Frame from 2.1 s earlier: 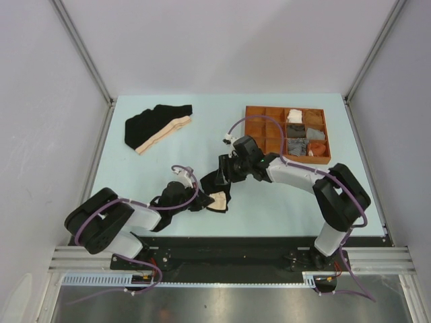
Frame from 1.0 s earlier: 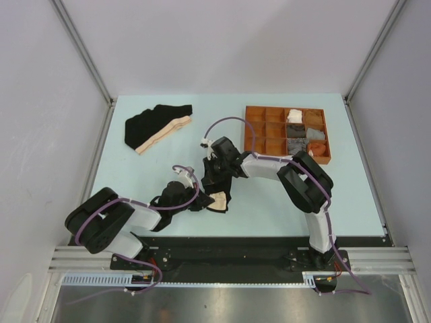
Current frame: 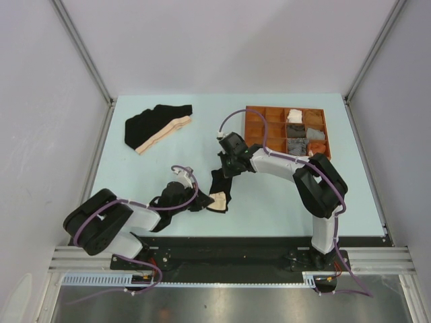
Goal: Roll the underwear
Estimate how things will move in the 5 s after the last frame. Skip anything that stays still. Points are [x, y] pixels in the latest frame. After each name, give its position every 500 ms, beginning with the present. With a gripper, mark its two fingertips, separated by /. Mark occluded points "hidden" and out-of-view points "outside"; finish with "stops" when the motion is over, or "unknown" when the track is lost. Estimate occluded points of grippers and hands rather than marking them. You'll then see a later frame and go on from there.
black underwear with beige waistband: [220, 190] [222, 191] [223, 192] [223, 193] [223, 193] [223, 194] [224, 194] [225, 195] [226, 191] [227, 189] [228, 187]
robot's left gripper: [212, 201]/[212, 201] [214, 202]/[214, 202] [216, 200]/[216, 200] [216, 201]/[216, 201] [214, 202]/[214, 202] [212, 202]/[214, 201] [197, 197]/[211, 193] [195, 202]/[208, 206] [205, 200]/[215, 206] [214, 193]/[221, 198] [222, 193]/[222, 193]
robot's right gripper: [226, 175]/[226, 175] [227, 176]/[229, 176] [234, 171]/[247, 166] [212, 214]/[218, 202] [213, 218]/[219, 206] [216, 208]/[216, 208] [219, 213]/[219, 213] [222, 206]/[222, 206] [224, 201]/[224, 201] [225, 196]/[225, 196] [225, 196]/[225, 196]

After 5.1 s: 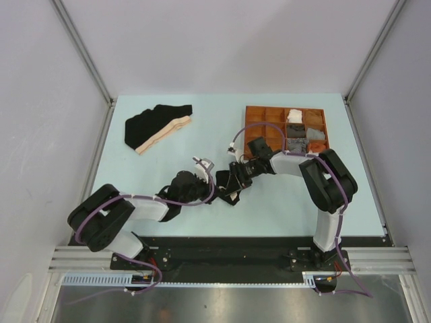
black underwear with beige waistband: [229, 186] [231, 184] [232, 185] [233, 186] [235, 186] [237, 185] [238, 185] [238, 185] [236, 186] [225, 193] [224, 197]
robot's left gripper: [222, 190]/[222, 190] [222, 186]/[222, 186] [222, 185]/[222, 185] [221, 184]/[221, 184] [207, 178]/[219, 179] [208, 186]/[220, 187] [217, 181]/[228, 183] [228, 181]/[232, 182] [228, 181]/[228, 181] [217, 192]/[217, 192] [215, 194]/[215, 194]
robot's right gripper: [225, 194]/[227, 193] [225, 189]/[232, 185] [221, 194]/[230, 186] [227, 191]/[227, 191] [227, 191]/[227, 191] [235, 187]/[235, 187] [239, 187]/[239, 187] [238, 187]/[238, 187] [238, 180]/[250, 178] [216, 198]/[226, 188] [217, 204]/[221, 200]

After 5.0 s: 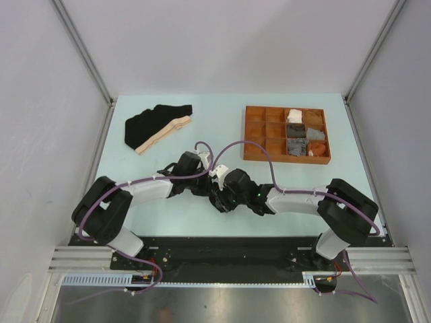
black underwear with beige waistband: [224, 197] [225, 196] [229, 193] [230, 192] [231, 192] [232, 193] [233, 194] [232, 195] [241, 181] [260, 156] [272, 143]
robot's left gripper: [215, 194]/[215, 194] [206, 190]/[220, 192] [210, 188]/[224, 188] [218, 188]/[225, 187] [226, 187]/[227, 187] [227, 187]/[228, 188] [228, 189]/[229, 189] [228, 189]/[229, 190] [222, 184]/[235, 187] [189, 144]/[209, 144] [174, 147]/[194, 148]
robot's right gripper: [217, 204]/[221, 200] [221, 199]/[221, 199] [229, 196]/[229, 196] [229, 196]/[229, 196] [231, 189]/[244, 188] [240, 190]/[254, 194] [229, 192]/[242, 195] [229, 195]/[238, 196] [237, 195]/[237, 195] [269, 148]/[269, 148] [278, 145]/[278, 145]

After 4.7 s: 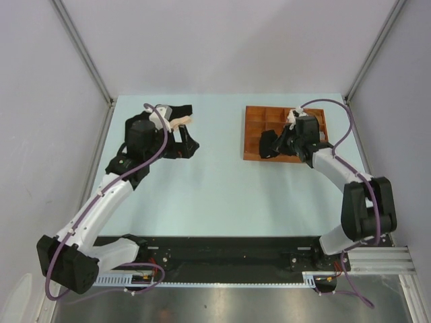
black underwear with beige waistband: [269, 144] [275, 141] [276, 142] [276, 143] [276, 144] [276, 145] [276, 145] [277, 147] stops
robot's left gripper: [177, 143]/[198, 144] [173, 148]/[194, 149] [174, 149]/[194, 150] [173, 149]/[193, 149] [173, 148]/[192, 149] [173, 150]/[192, 150] [172, 149]/[191, 149] [171, 149]/[191, 149] [172, 149]/[191, 150] [171, 149]/[191, 150] [165, 153]/[185, 150]
robot's right gripper: [273, 147]/[273, 147] [280, 143]/[280, 143] [280, 148]/[280, 148] [277, 149]/[281, 150] [273, 141]/[284, 144] [275, 130]/[277, 131] [277, 136]/[277, 136] [277, 138]/[278, 139] [277, 141]/[278, 142] [278, 148]/[279, 148] [274, 147]/[280, 148]

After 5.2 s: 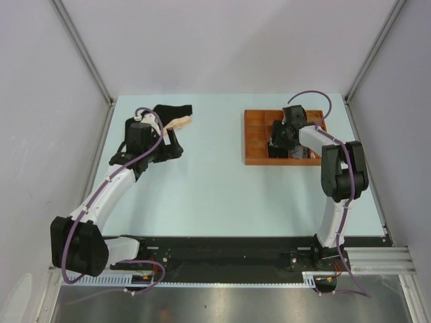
black underwear with beige waistband: [156, 126] [156, 126] [156, 126] [156, 126] [157, 128] [177, 155] [197, 182] stops
robot's left gripper: [161, 154]/[181, 149] [129, 154]/[148, 143] [131, 161]/[143, 153] [133, 154]/[141, 148] [141, 153]/[141, 153] [188, 180]/[188, 180] [216, 210]/[219, 210] [202, 192]/[224, 193] [167, 203]/[184, 196] [165, 213]/[181, 205] [173, 212]/[182, 207]
robot's right gripper: [269, 146]/[280, 148] [261, 136]/[276, 137] [247, 140]/[262, 139] [241, 143]/[256, 142] [241, 142]/[256, 141] [233, 151]/[247, 150] [230, 176]/[243, 174] [227, 200]/[241, 199] [219, 214]/[231, 214] stops

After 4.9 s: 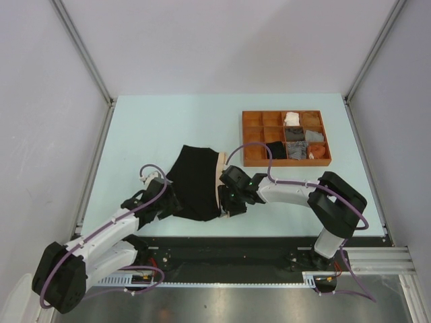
robot's left gripper: [172, 211]/[182, 206] [181, 213]/[181, 213] [176, 217]/[176, 217] [175, 218]/[175, 218] [170, 221]/[178, 216] [172, 223]/[178, 219] [176, 219]/[176, 219] [178, 205]/[178, 205] [176, 187]/[176, 187] [175, 184]/[175, 184] [174, 183]/[174, 183]
robot's right gripper: [219, 216]/[229, 215] [222, 212]/[234, 212] [223, 211]/[235, 211] [224, 215]/[235, 215] [224, 216]/[232, 216] [225, 216]/[231, 216] [229, 216]/[229, 216] [232, 213]/[232, 213] [219, 184]/[232, 184] [206, 214]/[213, 206] [213, 225]/[218, 217]

